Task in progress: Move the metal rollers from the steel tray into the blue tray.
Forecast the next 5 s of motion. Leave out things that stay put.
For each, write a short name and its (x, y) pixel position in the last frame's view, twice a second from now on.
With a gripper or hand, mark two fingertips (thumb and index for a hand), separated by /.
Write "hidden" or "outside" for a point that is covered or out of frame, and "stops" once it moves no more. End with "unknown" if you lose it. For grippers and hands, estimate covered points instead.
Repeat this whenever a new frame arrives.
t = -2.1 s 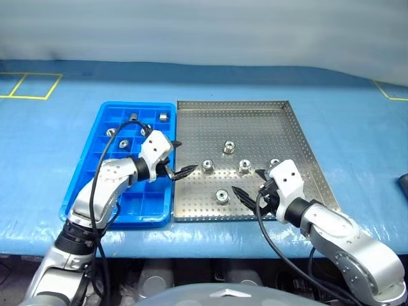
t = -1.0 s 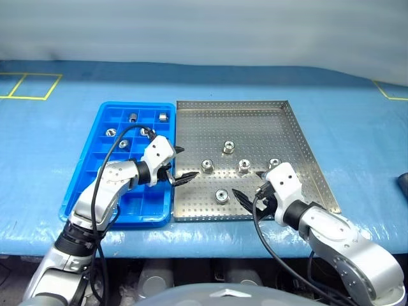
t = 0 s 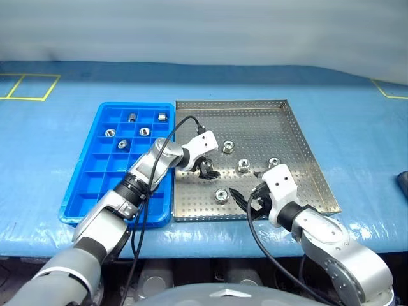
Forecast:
metal roller: (207, 166) (207, 164) (166, 120) hidden hidden hidden (101, 161) (97, 163) (94, 166) (95, 165) hidden
metal roller: (228, 147) (228, 147) (229, 147) (236, 148) (239, 149) (237, 149) (228, 147) (225, 146) (222, 145) (197, 119) (163, 122)
metal roller: (244, 166) (243, 166) hidden hidden (255, 170) (252, 168) (244, 166) (241, 165) (237, 164) hidden hidden
metal roller: (273, 164) (273, 164) (275, 165) (282, 168) (285, 170) (283, 168) (275, 164) (271, 162) (267, 161) (269, 161) (277, 166)
left gripper: (213, 157)/(221, 175) (211, 159)/(217, 169) (162, 115)/(178, 118) (132, 127)/(148, 130) (114, 143)/(131, 145) (133, 135)/(164, 140) (201, 123)/(225, 135) (211, 131)/(227, 142) (220, 140)/(229, 148) (194, 114)/(207, 120) (158, 117)/(174, 121)
right gripper: (229, 188)/(254, 173) (229, 185)/(256, 172) (201, 176)/(223, 155) (184, 180)/(204, 157) (178, 185)/(196, 161) (192, 183)/(211, 161) (221, 179)/(246, 163) (222, 178)/(247, 163) (222, 177)/(249, 163) (211, 174)/(236, 157) (190, 176)/(211, 154)

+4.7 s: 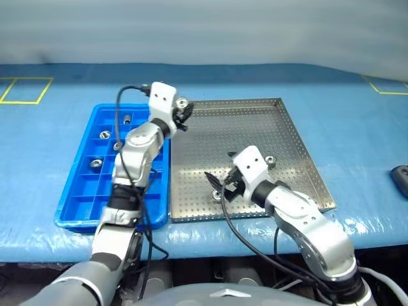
metal roller: (96, 164) hidden hidden hidden hidden hidden (114, 155) (102, 161) (96, 164) stops
metal roller: (182, 105) (151, 134) (131, 155) (130, 162) (128, 166) hidden hidden hidden (110, 184) stops
metal roller: (217, 195) (226, 199) (231, 201) (230, 201) (229, 201) (229, 200) (229, 199) (222, 196) (218, 195) (218, 195) (217, 192)
metal roller: hidden hidden (258, 170) (257, 170) (257, 170) (256, 170) (255, 170) (240, 164) stops
metal roller: (270, 162) (282, 168) (290, 172) (290, 172) (289, 171) (288, 171) (286, 170) (275, 165) (270, 163) stops
metal roller: hidden hidden (284, 196) (284, 196) (283, 196) (282, 195) (281, 194) (263, 187) stops
left gripper: (177, 99)/(193, 103) (146, 129)/(161, 133) (126, 151)/(141, 155) (125, 158)/(140, 162) (126, 158)/(143, 162) (139, 145)/(162, 153) (152, 133)/(181, 143) (195, 146)/(212, 168) (218, 168)/(223, 196) (221, 182)/(221, 204) (220, 183)/(221, 201)
right gripper: (204, 171)/(228, 153) (181, 179)/(199, 155) (167, 185)/(183, 157) (168, 187)/(183, 159) (171, 187)/(187, 160) (180, 184)/(198, 159) (190, 182)/(209, 159) (218, 189)/(242, 171) (228, 194)/(254, 180) (228, 193)/(255, 179) (224, 188)/(251, 174)

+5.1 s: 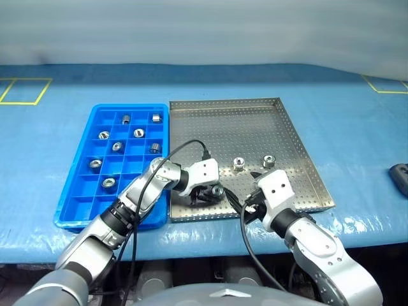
metal roller: (95, 164) (102, 160) (127, 149) (159, 140) (176, 137) (164, 140) (143, 146) (122, 151) (102, 161) stops
metal roller: (108, 184) hidden (143, 168) (165, 161) (180, 158) (170, 161) (151, 166) (133, 171) (115, 181) stops
metal roller: (217, 191) (182, 130) (138, 156) (125, 166) (136, 158) (133, 164) (118, 178) (104, 192) (87, 204) stops
metal roller: (238, 164) hidden (270, 176) (294, 190) (310, 202) hidden hidden hidden (245, 168) stops
metal roller: (269, 162) (275, 164) (298, 178) (329, 200) (347, 216) (336, 208) (315, 192) (295, 175) hidden hidden (274, 164)
metal roller: (261, 187) hidden (295, 205) (316, 224) (330, 240) hidden hidden hidden hidden hidden hidden
left gripper: (220, 183)/(221, 200) (177, 124)/(192, 130) (131, 150)/(148, 155) (118, 161)/(136, 164) (129, 153)/(146, 157) (148, 147)/(167, 154) (171, 140)/(193, 152) (194, 133)/(219, 150) (221, 165)/(237, 191) (224, 171)/(239, 198) (222, 170)/(237, 197)
right gripper: (223, 187)/(250, 173) (197, 173)/(217, 150) (160, 190)/(172, 158) (149, 197)/(159, 163) (151, 199)/(161, 164) (169, 188)/(183, 161) (197, 172)/(216, 156) (224, 156)/(250, 150) (232, 159)/(257, 156) (234, 163)/(254, 159) (235, 166)/(250, 163)

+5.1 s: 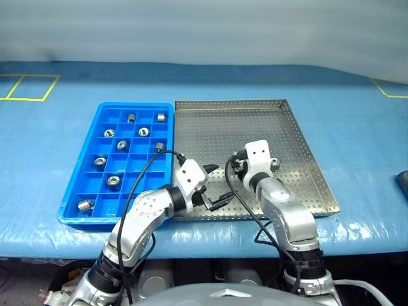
metal roller: (99, 162) (113, 155) (145, 143) (164, 139) (175, 136) (175, 136) (168, 138) (109, 159) (98, 164) stops
metal roller: (113, 182) (126, 175) (152, 164) (170, 160) (180, 157) (180, 157) (173, 159) (121, 178) (111, 184) stops
metal roller: (85, 206) (98, 196) (124, 179) hidden hidden hidden (145, 167) (93, 201) (84, 208) stops
metal roller: (238, 163) (202, 132) (179, 140) (187, 141) (196, 145) (203, 147) (198, 152) (146, 162) (136, 168) stops
metal roller: (274, 164) (287, 170) (316, 189) (337, 206) (349, 216) (349, 216) (341, 208) hidden (249, 153) (224, 156) (225, 157)
metal roller: hidden hidden (305, 214) (321, 230) (331, 240) (331, 240) (325, 233) (276, 193) (265, 187) stops
left gripper: (219, 166)/(235, 193) (175, 146)/(203, 159) (157, 156)/(186, 170) (161, 156)/(189, 171) (166, 154)/(193, 170) (170, 153)/(198, 169) (183, 155)/(207, 177) (223, 166)/(243, 193) (226, 167)/(246, 194) (222, 165)/(242, 192) (211, 157)/(233, 181)
right gripper: (231, 161)/(246, 157) (194, 135)/(209, 127) (173, 145)/(186, 135) (181, 146)/(194, 136) (190, 149)/(203, 139) (197, 152)/(211, 142) (198, 152)/(220, 136) (259, 154)/(287, 152) (260, 157)/(288, 155) (259, 156)/(287, 154) (248, 153)/(275, 150)
human hand: outside outside outside outside outside outside outside (306, 155)/(293, 144) (252, 162)/(240, 151) (261, 170)/(249, 160) (395, 180)/(376, 171)

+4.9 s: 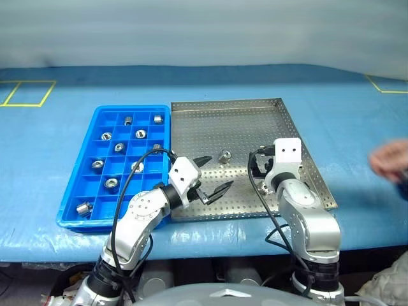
metal roller: (98, 164) (103, 162) (105, 161) (105, 161) (105, 161) (114, 156) (131, 149) (142, 145) (117, 155) (100, 163) (98, 164)
metal roller: (111, 184) (115, 181) (117, 180) (117, 180) (117, 180) (126, 175) (140, 169) (150, 165) (128, 175) (113, 183) (111, 184)
metal roller: (84, 208) (88, 205) (90, 204) (91, 203) (91, 203) (98, 197) (112, 186) (123, 182) (101, 196) (85, 207) (84, 208)
metal roller: (137, 167) (141, 166) (143, 165) (143, 165) (143, 165) (152, 162) (166, 158) (176, 157) (154, 162) (139, 167) (137, 168)
metal roller: (224, 157) (229, 157) (232, 157) (233, 158) (232, 159) (201, 140) (180, 157) (191, 177) (170, 181) (156, 183) (155, 183)
metal roller: (265, 187) hidden hidden hidden hidden hidden (295, 205) (304, 213) hidden hidden (266, 188)
left gripper: (212, 157)/(234, 181) (206, 157)/(228, 180) (205, 158)/(227, 181) (204, 159)/(226, 181) (203, 160)/(226, 181) (172, 159)/(197, 176) (155, 166)/(182, 182) (158, 166)/(184, 186) (188, 160)/(211, 185) (209, 159)/(230, 187) (214, 165)/(233, 193)
right gripper: (251, 154)/(278, 150) (237, 149)/(262, 146) (228, 151)/(252, 147) (223, 156)/(243, 151) (225, 159)/(240, 154) (193, 142)/(208, 134) (173, 163)/(186, 151) (174, 177)/(194, 159) (210, 170)/(235, 158) (239, 172)/(266, 166) (250, 181)/(274, 178)

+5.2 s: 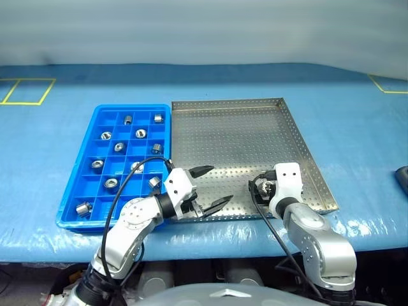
metal roller: (98, 164) (101, 163) (115, 155) (144, 145) (170, 138) (180, 137) (175, 137) (163, 139) (154, 141) (150, 142) (148, 143)
metal roller: (111, 184) (114, 182) (127, 175) (152, 165) (175, 159) (184, 157) (180, 158) (169, 160) (160, 161) (157, 162) hidden
metal roller: (84, 208) (87, 207) (91, 202) hidden (148, 170) (157, 167) (153, 169) (142, 172) (133, 175) (130, 176) (128, 178)
metal roller: (137, 168) (140, 166) (152, 162) (165, 158) hidden (212, 155) (205, 155) (195, 154) (188, 153) hidden hidden
metal roller: (155, 183) (157, 182) hidden (180, 176) hidden hidden hidden (206, 174) (199, 174) (196, 174) (194, 174)
metal roller: (266, 189) (254, 176) (218, 153) (188, 162) (183, 179) (194, 182) (186, 185) (178, 186) (173, 187) (171, 187) (169, 188)
left gripper: (214, 167)/(233, 196) (210, 164)/(231, 191) (169, 152)/(197, 169) (136, 160)/(168, 173) (137, 168)/(168, 181) (143, 170)/(172, 185) (149, 166)/(177, 185) (155, 161)/(181, 182) (158, 161)/(184, 181) (161, 160)/(187, 181) (162, 161)/(188, 182)
right gripper: (252, 184)/(275, 180) (245, 177)/(262, 170) (205, 153)/(225, 146) (176, 165)/(193, 154) (171, 183)/(185, 168) (182, 186)/(195, 168) (185, 184)/(202, 161) (186, 180)/(204, 158) stops
human hand: outside outside outside outside outside outside outside (231, 132)/(227, 123) (175, 162)/(169, 151) (156, 170)/(149, 157) outside

